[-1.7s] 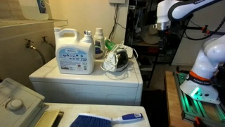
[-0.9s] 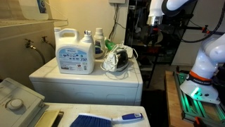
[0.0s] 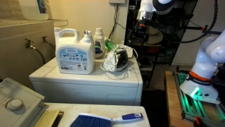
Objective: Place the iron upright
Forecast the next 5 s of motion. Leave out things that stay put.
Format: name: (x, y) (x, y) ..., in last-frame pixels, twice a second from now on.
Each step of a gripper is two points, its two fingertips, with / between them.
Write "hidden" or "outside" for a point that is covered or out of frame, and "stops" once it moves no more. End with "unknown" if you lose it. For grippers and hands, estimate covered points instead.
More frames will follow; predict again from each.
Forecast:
gripper: (141, 48)/(131, 46) (137, 47)/(125, 43) (133, 49)/(122, 45) (130, 52)/(119, 49) (126, 55)/(115, 52) (123, 57)/(117, 56) (120, 58)/(119, 58) (121, 57)/(120, 57) (121, 57)/(120, 57) (119, 56)/(119, 56) (118, 56)/(118, 56)

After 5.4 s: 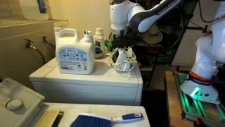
white and black corded iron: (122, 57) (122, 55) (121, 53) (120, 51) (119, 49) (119, 48) (118, 46) stops
gripper: (119, 54)/(119, 54) (120, 51)/(120, 51) (118, 47)/(117, 47) (117, 46)/(116, 46) (115, 45)/(115, 46) (118, 45)/(118, 45) (120, 44)/(119, 44) (120, 44)/(119, 44) (120, 46)/(119, 47) stops

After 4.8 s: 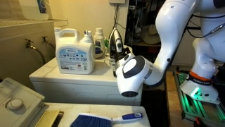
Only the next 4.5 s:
gripper: (118, 47)/(117, 47) (117, 49)/(117, 49) (114, 53)/(114, 53) (113, 57)/(111, 57) (116, 59)/(108, 60) (120, 59)/(108, 60) (123, 53)/(111, 53) (122, 53)/(109, 52) (120, 54)/(106, 52) (124, 45)/(109, 45)

